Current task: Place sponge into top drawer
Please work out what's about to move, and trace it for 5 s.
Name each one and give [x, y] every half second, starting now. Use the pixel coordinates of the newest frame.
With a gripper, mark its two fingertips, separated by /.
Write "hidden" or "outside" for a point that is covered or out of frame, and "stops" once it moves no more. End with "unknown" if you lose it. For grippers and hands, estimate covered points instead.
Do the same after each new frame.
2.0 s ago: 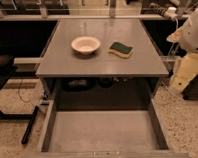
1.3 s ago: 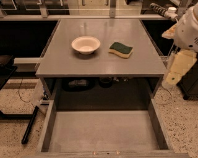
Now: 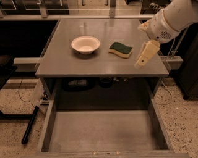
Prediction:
green and yellow sponge: [121, 50] [121, 50] [121, 50] [121, 50] [121, 50] [121, 50] [121, 50] [120, 50] [120, 49] [124, 52] [128, 55]
robot gripper: [137, 67]/[138, 28] [128, 60]/[132, 25] [121, 57]/[127, 25] [118, 57]/[125, 29] [117, 58]/[124, 32] [118, 59]/[125, 36] [118, 59]/[125, 37] [117, 55]/[122, 42] [118, 54]/[121, 43] [122, 57]/[125, 46] [126, 60]/[129, 48]

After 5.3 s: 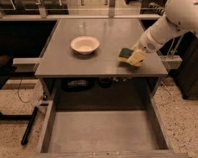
green and yellow sponge: [131, 57] [138, 69] [143, 83] [138, 98] [131, 105] [123, 109] [119, 113] [117, 115] [114, 115] stops
robot gripper: [129, 63]/[131, 50] [136, 76]/[138, 61] [141, 90]/[144, 74] [137, 106]/[140, 89] [130, 112]/[133, 97] [122, 116]/[124, 101] [117, 120]/[120, 105] [114, 122]/[118, 108] [111, 123]/[116, 109] stops

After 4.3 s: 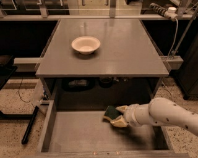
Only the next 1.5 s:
robot gripper: [111, 122]/[116, 108] [111, 123]/[116, 109] [111, 129]/[120, 105] [110, 135]/[123, 102]

